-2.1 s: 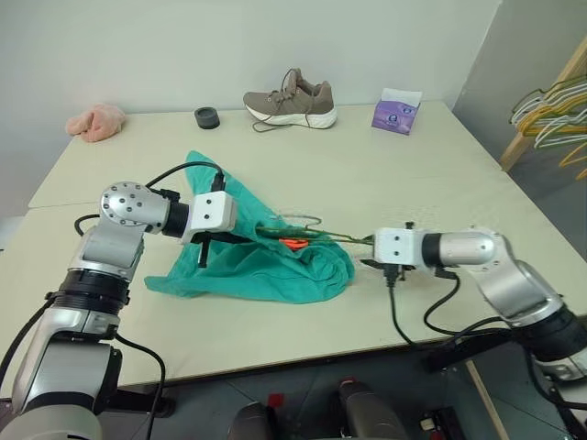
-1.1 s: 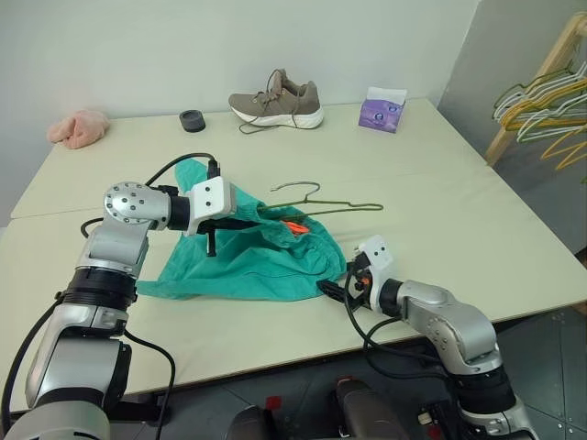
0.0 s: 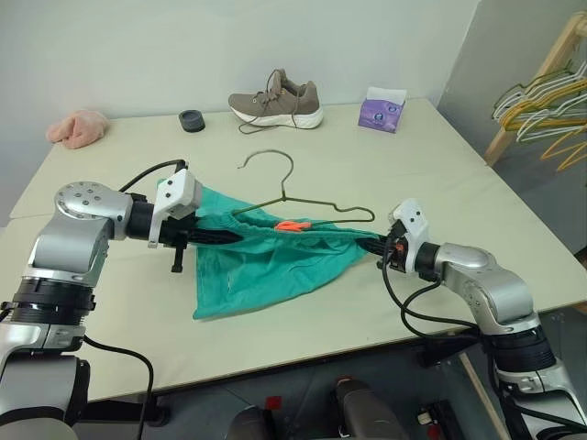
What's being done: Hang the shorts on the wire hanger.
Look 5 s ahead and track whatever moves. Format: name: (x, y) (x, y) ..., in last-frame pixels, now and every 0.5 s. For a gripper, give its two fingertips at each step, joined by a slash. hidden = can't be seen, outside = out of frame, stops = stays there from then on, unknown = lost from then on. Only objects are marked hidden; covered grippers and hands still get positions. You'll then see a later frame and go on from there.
teal shorts: (264, 249) (273, 253) (274, 255) (271, 256) (272, 256) (272, 260) stops
olive green wire hanger: (292, 205) (301, 210) (303, 212) (301, 226) (301, 234) (305, 247) (307, 252) (309, 250) (307, 256) (301, 265) (297, 270)
left gripper: (244, 238)/(243, 236) (246, 245)/(245, 243) (247, 241)/(246, 239) (242, 249)/(241, 246) (240, 252)/(239, 249) (249, 262)/(248, 259) (254, 263)/(253, 261) (260, 262)/(259, 259) (264, 265)/(260, 243) (258, 263)/(249, 226) (236, 244)/(222, 207)
right gripper: (355, 241)/(356, 238) (363, 237)/(364, 234) (365, 237)/(367, 234) (369, 244)/(371, 241) (367, 243)/(369, 240) (355, 267)/(362, 232) (348, 270)/(353, 233) (343, 265)/(345, 254) (343, 263)/(344, 258) (342, 267)/(343, 262) (341, 268)/(342, 263)

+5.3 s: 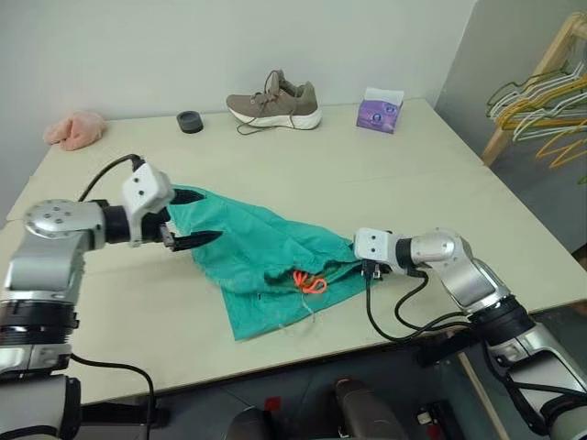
teal shorts: (270, 261) (275, 255) (281, 248) (296, 239) (309, 237) (313, 241) (311, 241) (309, 242) (310, 245) (314, 249) (325, 245)
olive green wire hanger: (294, 273) (300, 261) (306, 237) (314, 218) (327, 213) (332, 219) (331, 224) (330, 229) (330, 225) (331, 218) (336, 192)
left gripper: (223, 233)/(205, 196) (222, 239)/(204, 203) (226, 238)/(208, 202) (220, 219)/(197, 185) (227, 216)/(205, 184) (249, 214)/(230, 182) (276, 209)/(262, 180) (304, 204)/(294, 177) (309, 194)/(305, 179) (309, 177)/(308, 171) (315, 135)/(314, 130)
right gripper: (341, 269)/(342, 263) (346, 271)/(348, 266) (350, 267)/(352, 264) (355, 259)/(357, 256) (366, 259)/(368, 257) (370, 265)/(372, 262) (365, 265)/(367, 262) (361, 265)/(362, 262) (365, 271)/(371, 259) (373, 281)/(387, 253) (393, 269)/(414, 236)

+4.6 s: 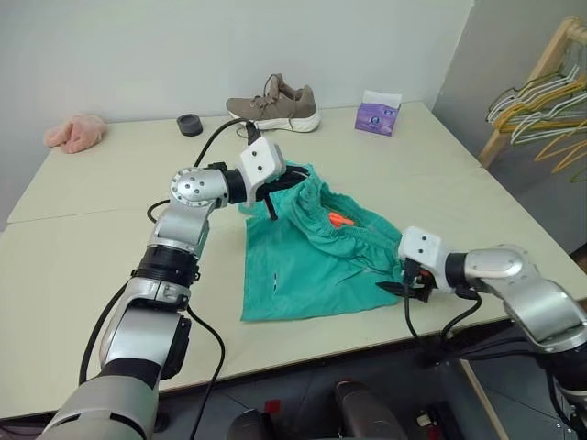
teal shorts: (315, 250) (329, 243) (325, 240) (325, 237) (325, 241) (324, 246) (325, 247) (320, 249) (318, 253) stops
olive green wire hanger: (331, 216) (338, 186) (328, 179) (320, 181) (322, 184) (326, 186) (330, 186) (326, 188) (322, 200) (312, 203) (309, 206)
left gripper: (309, 174)/(308, 170) (317, 124)/(316, 120) (310, 111)/(309, 107) (303, 120)/(301, 116) (310, 126)/(308, 121) (318, 128)/(317, 124) (323, 127)/(322, 123) (325, 125)/(323, 121) (320, 142)/(310, 113) (279, 154)/(266, 121) (270, 173)/(259, 143)
right gripper: (375, 283)/(390, 252) (396, 266)/(418, 232) (407, 246)/(415, 234) (414, 229)/(417, 225) (411, 238)/(417, 222) (404, 250)/(413, 221) (383, 239)/(396, 210) (377, 238)/(381, 230) (376, 237)/(378, 234) (372, 234)/(375, 231) (369, 240)/(371, 237)

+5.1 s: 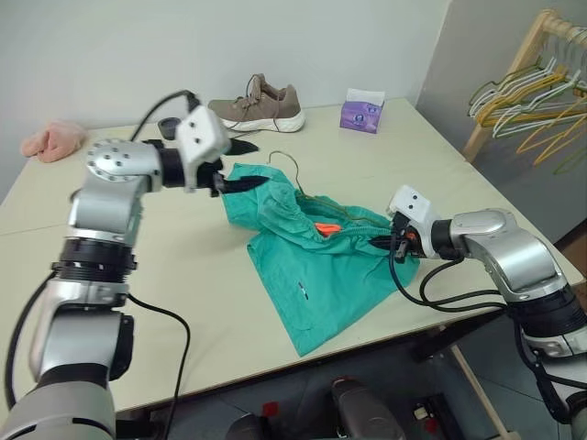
teal shorts: (315, 256) (355, 245) (374, 257) (373, 261) (371, 262) (363, 275) (393, 259) (477, 293) (559, 289) hidden (574, 280)
olive green wire hanger: (309, 207) (365, 180) (397, 202) (401, 219) (403, 226) (378, 232) (421, 194) (539, 238) hidden hidden hidden
left gripper: (271, 178)/(260, 148) (238, 161)/(219, 137) (273, 172)/(256, 151) (303, 193)/(288, 170) (311, 202)/(297, 178) (309, 197)/(294, 174) (286, 176)/(268, 156) (345, 221)/(335, 195) (393, 203)/(380, 173) (425, 159)/(405, 126) (441, 167)/(424, 133)
right gripper: (368, 242)/(371, 238) (408, 220)/(411, 217) (430, 256)/(433, 253) (424, 278)/(426, 275) (413, 281)/(416, 279) (406, 270)/(409, 268) (449, 238)/(452, 236) (564, 293)/(567, 290) outside outside outside

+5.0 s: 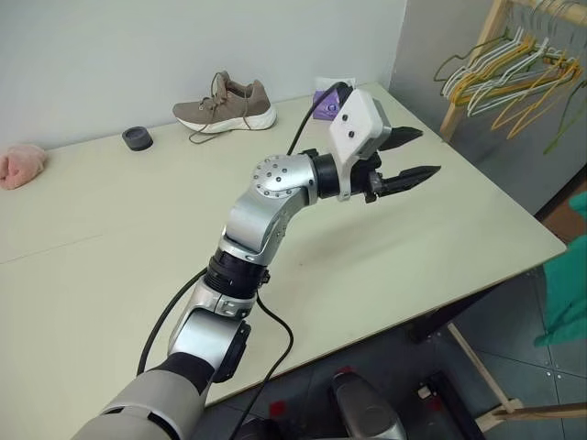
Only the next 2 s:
teal shorts: (574, 280) (572, 273) (550, 287) (527, 301) (574, 312)
left gripper: (441, 167)/(424, 133) (467, 185)/(452, 151) (402, 176)/(383, 150) (337, 167)/(315, 149) (279, 175)/(251, 163)
right gripper: outside outside outside (411, 156)/(458, 129) (385, 169)/(427, 143)

